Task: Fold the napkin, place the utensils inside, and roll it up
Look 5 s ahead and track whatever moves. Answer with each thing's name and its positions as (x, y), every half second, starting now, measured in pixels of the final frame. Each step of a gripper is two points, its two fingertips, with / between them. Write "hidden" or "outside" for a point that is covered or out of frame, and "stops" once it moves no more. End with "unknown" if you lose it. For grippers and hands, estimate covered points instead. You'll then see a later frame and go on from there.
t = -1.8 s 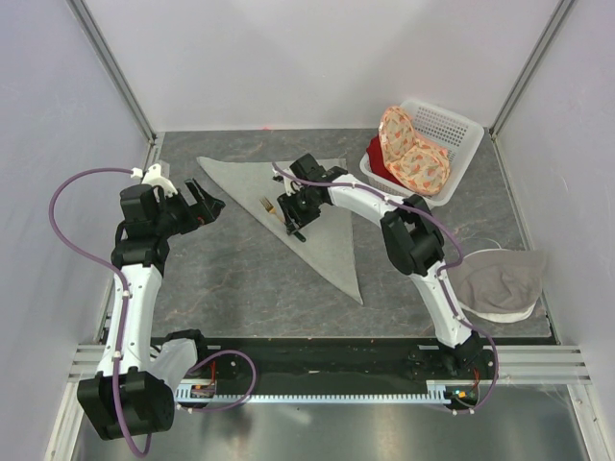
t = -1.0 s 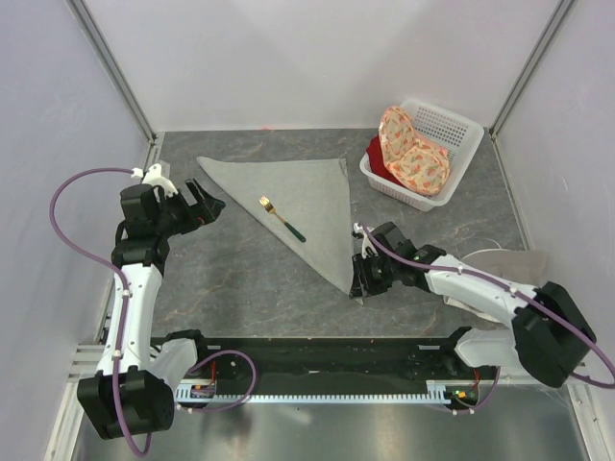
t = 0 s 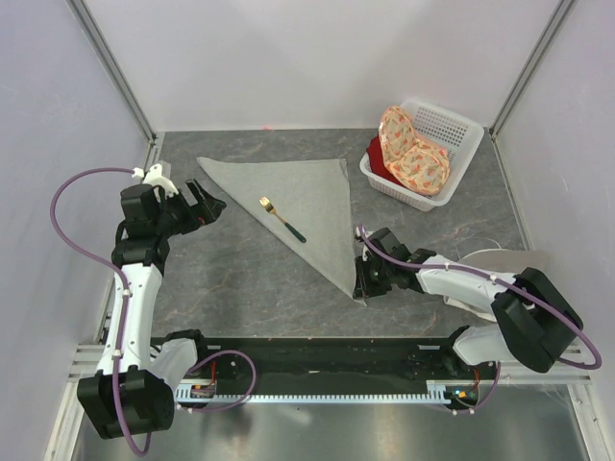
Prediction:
gold fork with green handle: (283, 219) (283, 220) (284, 221) (284, 221) (285, 222) (285, 223) (291, 229) stops
robot's right gripper: (354, 296)/(356, 296) (353, 297)/(357, 296) (357, 294)/(371, 293) (361, 299)/(372, 299) (362, 299)/(367, 299) (366, 300)/(366, 300) (377, 302)/(377, 302) (336, 257)/(336, 257) (291, 226)/(291, 226) (281, 218)/(281, 218) (338, 261)/(338, 261)

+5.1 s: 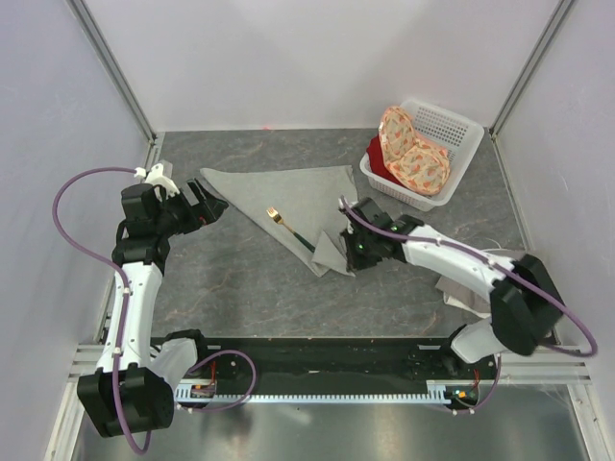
robot's left gripper: (201, 213)/(225, 203) (201, 213)/(225, 203) (201, 213)/(225, 203) (201, 214)/(226, 204) (202, 215)/(226, 205) (204, 215)/(227, 205) (203, 214)/(221, 199) (200, 202)/(208, 190) (196, 186)/(203, 174) (200, 181)/(205, 173) (204, 179)/(206, 176)
robot's right gripper: (348, 268)/(348, 268) (386, 299)/(386, 299) (380, 304)/(400, 304) (382, 304)/(394, 309) (380, 299)/(391, 304) (371, 279)/(374, 280) (376, 299)/(377, 299) (369, 289)/(374, 290) (364, 280)/(370, 281) stops

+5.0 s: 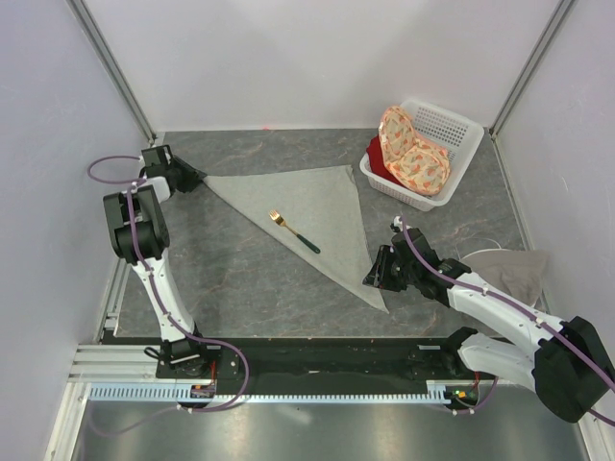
grey cloth napkin: (312, 218) (313, 218) (316, 220) (320, 222) (324, 226) stops
robot's left gripper: (203, 179)/(206, 175) (210, 177)/(210, 177) (243, 176)/(243, 176) (303, 207)/(303, 207) (311, 234)/(311, 234) (313, 243)/(313, 243) (311, 243)/(322, 241) (273, 208)/(291, 202) (246, 224)/(259, 218) (246, 222)/(256, 216) (250, 220)/(258, 215)

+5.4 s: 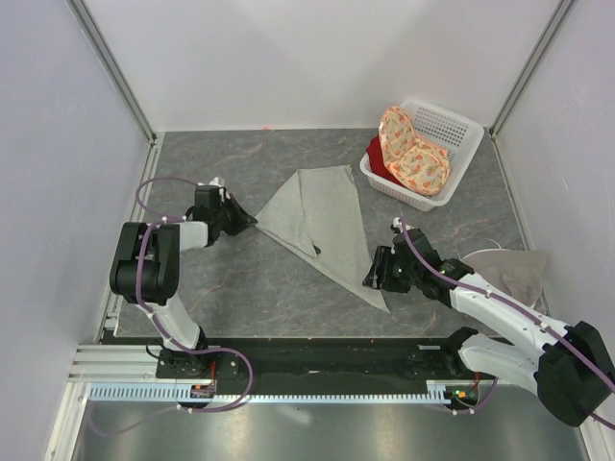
grey cloth napkin: (325, 227) (318, 236) (314, 241) stops
gold fork with green handle: (295, 231) (299, 250) (301, 259) stops
robot's left gripper: (256, 221)/(256, 221) (252, 251)/(252, 251) (244, 278)/(259, 264) (237, 201)/(263, 194) (233, 212)/(261, 209) stops
robot's right gripper: (364, 283)/(378, 284) (361, 277)/(378, 278) (372, 273)/(390, 281) (399, 279)/(408, 288) (412, 286)/(419, 298) (417, 285)/(422, 294) (413, 281)/(417, 288) (414, 281)/(417, 286) (415, 283)/(416, 284) (415, 277)/(415, 277) (378, 260)/(378, 260)

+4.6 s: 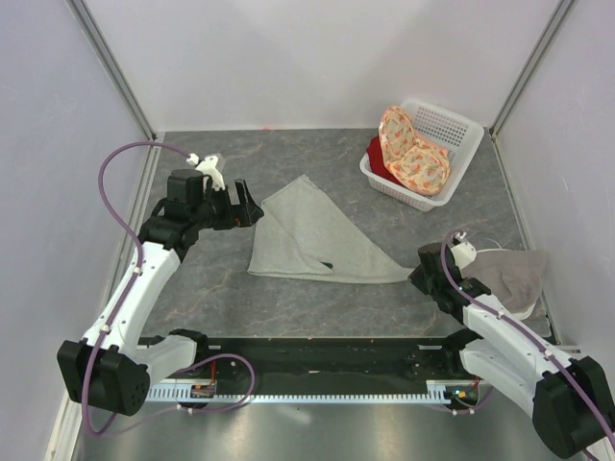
grey cloth napkin: (314, 240) (310, 238) (303, 235) (299, 232) stops
robot's left gripper: (234, 215)/(262, 212) (234, 216)/(262, 213) (233, 216)/(262, 213) (233, 216)/(261, 213) (232, 216)/(261, 213) (232, 216)/(261, 213) (232, 216)/(260, 213) (232, 239)/(259, 232) (236, 270)/(260, 258) (244, 268)/(257, 261) (255, 268)/(255, 268)
robot's right gripper: (414, 274)/(414, 274) (370, 259)/(370, 259) (315, 252)/(315, 252) (280, 252)/(280, 252) (265, 257)/(265, 257) (261, 259)/(261, 259) (252, 264)/(260, 262) (290, 249)/(305, 246) (330, 251)/(345, 251) (332, 255)/(346, 254) (310, 263)/(323, 256)

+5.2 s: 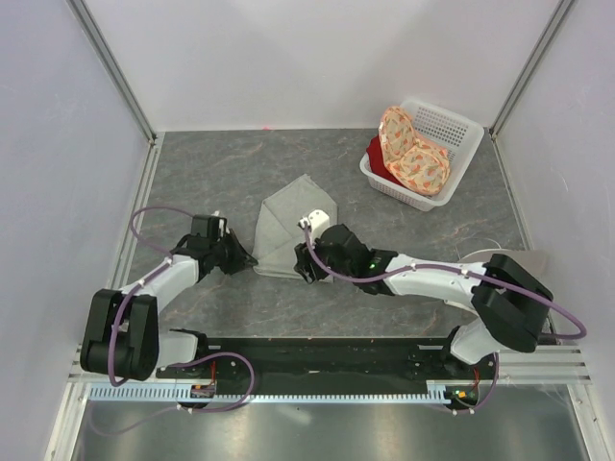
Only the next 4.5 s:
robot's left gripper: (255, 262)/(255, 262) (256, 259)/(256, 259) (257, 259)/(257, 259) (254, 258)/(254, 258) (254, 258)/(254, 258) (241, 261)/(256, 248) (240, 274)/(255, 259) (242, 271)/(256, 256) (242, 273)/(257, 258) (250, 279)/(265, 265)
robot's right gripper: (296, 267)/(309, 257) (266, 281)/(280, 260) (250, 275)/(264, 255) (266, 266)/(279, 252) (288, 267)/(301, 255) (287, 268)/(301, 254) (289, 283)/(306, 261) (325, 248)/(345, 241) (330, 261)/(343, 258) (337, 261)/(340, 261)

